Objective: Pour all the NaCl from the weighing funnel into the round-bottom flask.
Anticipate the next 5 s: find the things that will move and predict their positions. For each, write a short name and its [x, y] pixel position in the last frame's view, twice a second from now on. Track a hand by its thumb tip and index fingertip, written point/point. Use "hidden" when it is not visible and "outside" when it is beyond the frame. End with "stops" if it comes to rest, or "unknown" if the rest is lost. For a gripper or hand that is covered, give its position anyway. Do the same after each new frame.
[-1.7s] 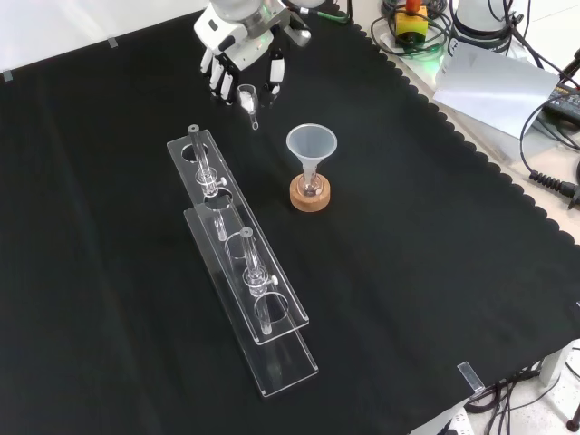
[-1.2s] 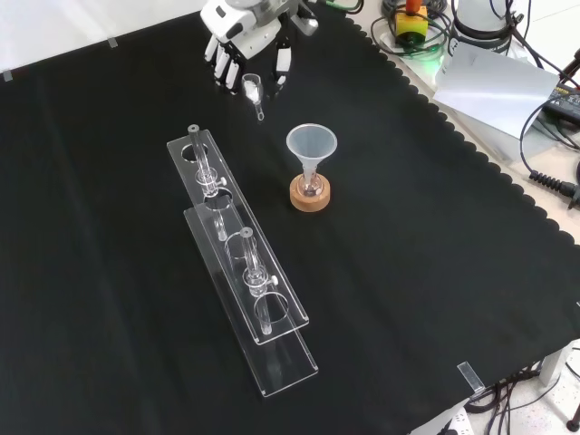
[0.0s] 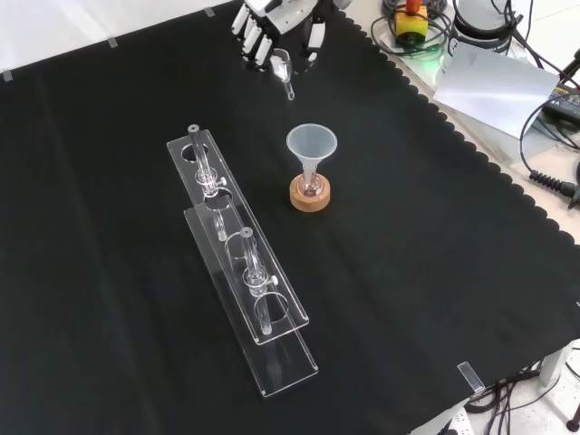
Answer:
glass weighing funnel: [284, 71] [293, 77] [302, 84] [306, 89] [307, 93] [310, 93] [313, 91] [317, 88] [314, 92] [309, 97] [307, 102]
white five-fingered robot hand: [302, 70]/[263, 69] [311, 75]/[272, 76] [320, 80]/[282, 84] [324, 83]/[286, 90] [326, 85]/[286, 94] [328, 84]/[289, 94] [332, 81]/[293, 91] [336, 78]/[296, 88] [332, 82]/[294, 91] [326, 86]/[289, 97] [322, 91]/[287, 103]

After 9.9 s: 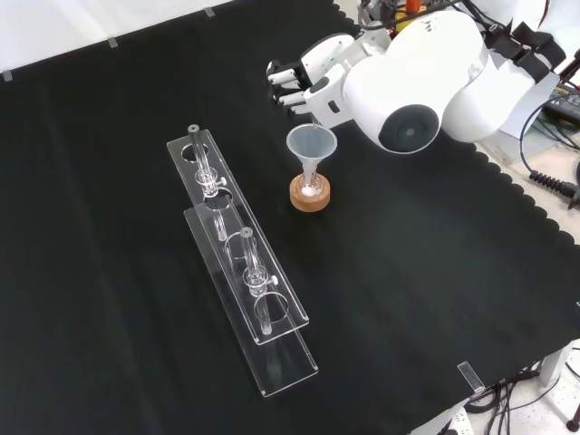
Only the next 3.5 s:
glass weighing funnel: [312, 106] [312, 107] [313, 108] [314, 108] [313, 106] [313, 102] [309, 98] [305, 93]
white five-fingered robot hand: [322, 92]/[293, 112] [322, 92]/[294, 115] [323, 93]/[296, 118] [324, 92]/[295, 119] [324, 91]/[295, 115] [325, 90]/[294, 110] [325, 87]/[288, 99] [324, 81]/[284, 93]

